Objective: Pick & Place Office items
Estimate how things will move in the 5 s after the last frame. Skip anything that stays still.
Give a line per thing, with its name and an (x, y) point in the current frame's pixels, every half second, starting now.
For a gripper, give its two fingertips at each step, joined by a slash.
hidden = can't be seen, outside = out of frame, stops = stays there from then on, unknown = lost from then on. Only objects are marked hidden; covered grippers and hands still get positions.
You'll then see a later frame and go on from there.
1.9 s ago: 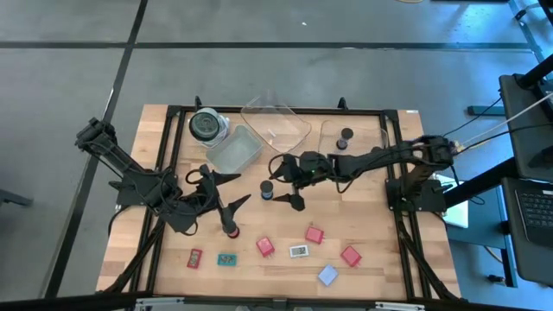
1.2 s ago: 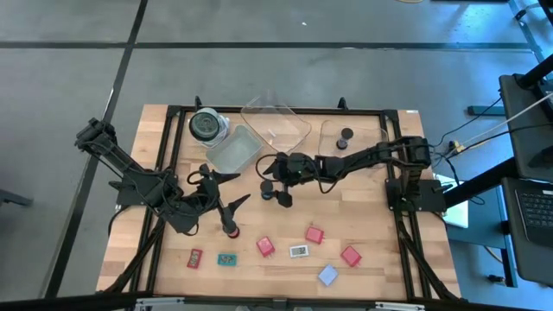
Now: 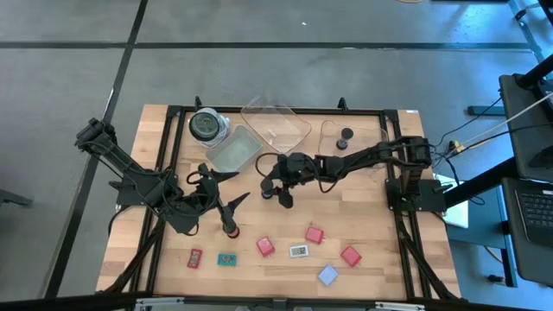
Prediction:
blue bottle with black cap: (267, 189) (285, 171) (326, 147) (338, 142) (334, 144) (330, 146) stops
robot's left gripper: (240, 174)/(250, 192) (239, 173)/(249, 192) (239, 172)/(249, 191) (240, 168)/(251, 187) (240, 168)/(251, 186) (239, 168)/(251, 185) (239, 168)/(251, 185) (239, 168)/(251, 185) (240, 168)/(251, 186) (225, 191)/(235, 204) (192, 193)/(206, 203)
robot's right gripper: (264, 191)/(264, 180) (282, 174)/(284, 162) (320, 149)/(327, 137) (331, 141)/(340, 132) (331, 140)/(339, 134) (328, 140)/(337, 135) (326, 142)/(335, 136) (326, 142)/(336, 136) (320, 143)/(331, 133) (331, 143)/(343, 130) (331, 144)/(343, 131)

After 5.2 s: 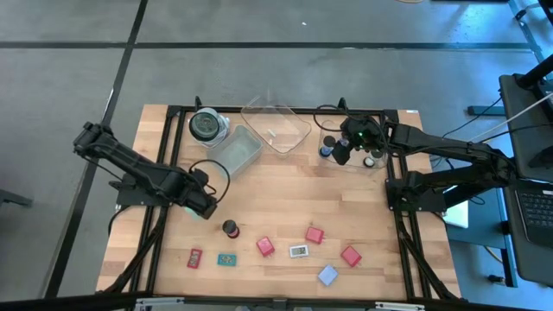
robot's left gripper: (190, 196)/(204, 206) (188, 197)/(202, 208) (186, 201)/(199, 212) (186, 202)/(198, 212) (189, 202)/(198, 209) (221, 182)/(229, 189) (267, 172)/(271, 182) (273, 170)/(276, 180) (273, 170)/(277, 182) (274, 170)/(278, 183) (262, 160)/(267, 174)
robot's right gripper: (331, 144)/(343, 131) (331, 144)/(343, 131) (331, 144)/(343, 130) (331, 143)/(342, 130) (331, 143)/(342, 130) (331, 143)/(342, 130) (332, 144)/(344, 132) (332, 144)/(344, 131) (332, 144)/(344, 131) (332, 144)/(343, 131) (325, 155)/(333, 140)

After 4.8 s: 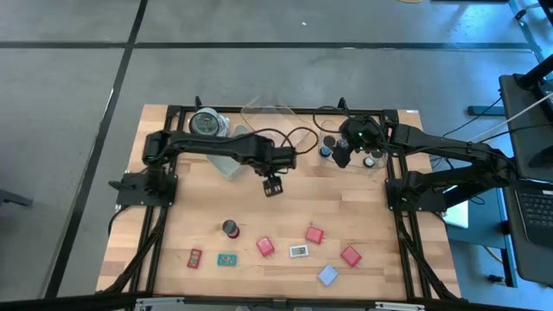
mint green bottle: hidden hidden (274, 178) (274, 178) (274, 178) (274, 178) (286, 171) (302, 162) (317, 154) (336, 149) (343, 148)
robot's left gripper: (271, 166)/(275, 180) (245, 161)/(251, 174) (231, 166)/(238, 178) stops
robot's right gripper: (330, 148)/(340, 135) (314, 168)/(318, 151) (288, 184)/(287, 165) (277, 187)/(275, 167) (271, 182)/(271, 162) (271, 181)/(271, 165) (272, 186)/(271, 175) (275, 185)/(274, 174) (308, 163)/(310, 152) (337, 145)/(344, 136) (340, 149)/(348, 143)

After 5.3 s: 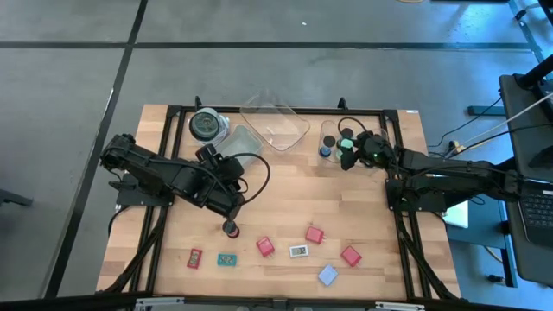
robot's left gripper: (232, 162)/(239, 175) (232, 162)/(239, 175) (232, 162)/(239, 175) (232, 162)/(239, 174) (232, 162)/(239, 174) (232, 162)/(239, 174) (232, 162)/(239, 175) (233, 166)/(240, 178) (240, 206)/(248, 223) (232, 213)/(240, 230) (228, 210)/(236, 226)
robot's right gripper: (340, 147)/(348, 142) (337, 153)/(345, 147) (336, 151)/(343, 145) (336, 152)/(344, 146) (335, 154)/(342, 148) (334, 154)/(342, 147) (336, 151)/(345, 141) (325, 172)/(328, 159) (325, 178)/(327, 164) stops

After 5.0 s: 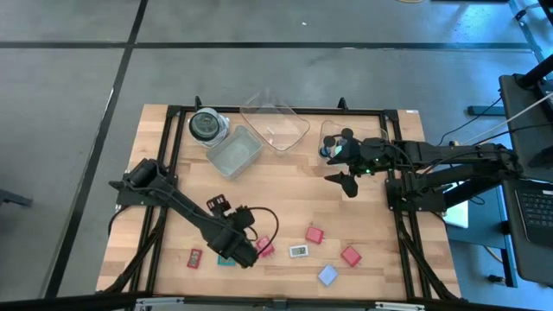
pink bottle with black cap: hidden hidden hidden hidden (231, 229) hidden hidden (302, 188) (304, 182) stops
robot's left gripper: (228, 210)/(236, 226) (229, 211)/(238, 227) (227, 216)/(240, 229) (224, 217)/(238, 228) (224, 219)/(238, 229) (225, 221)/(235, 228) (250, 196)/(259, 205) (299, 182)/(305, 193) (302, 172)/(308, 182) stops

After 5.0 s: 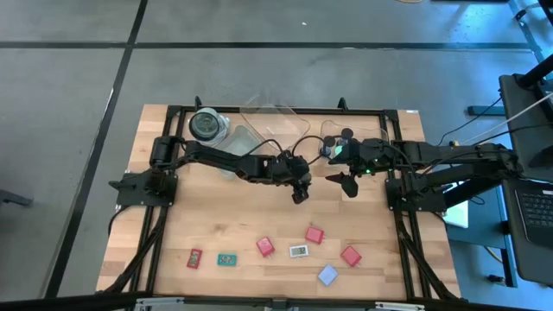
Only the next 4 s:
pink bottle with black cap: (304, 181) (303, 181) (303, 181) (303, 181) (303, 181) (304, 178) (316, 167) (341, 152) (353, 147)
robot's left gripper: (305, 170)/(311, 184) (285, 171)/(290, 185) (261, 175)/(268, 189) (254, 172)/(262, 186) (252, 169)/(260, 182) (252, 168)/(260, 182) (250, 166)/(259, 180) stops
robot's right gripper: (326, 178)/(329, 164) (325, 184)/(327, 169) (310, 186)/(310, 166) (303, 184)/(302, 165) (302, 186)/(301, 169) (302, 182)/(301, 172) (316, 162)/(319, 152) (340, 149)/(346, 140) (353, 147)/(361, 139)

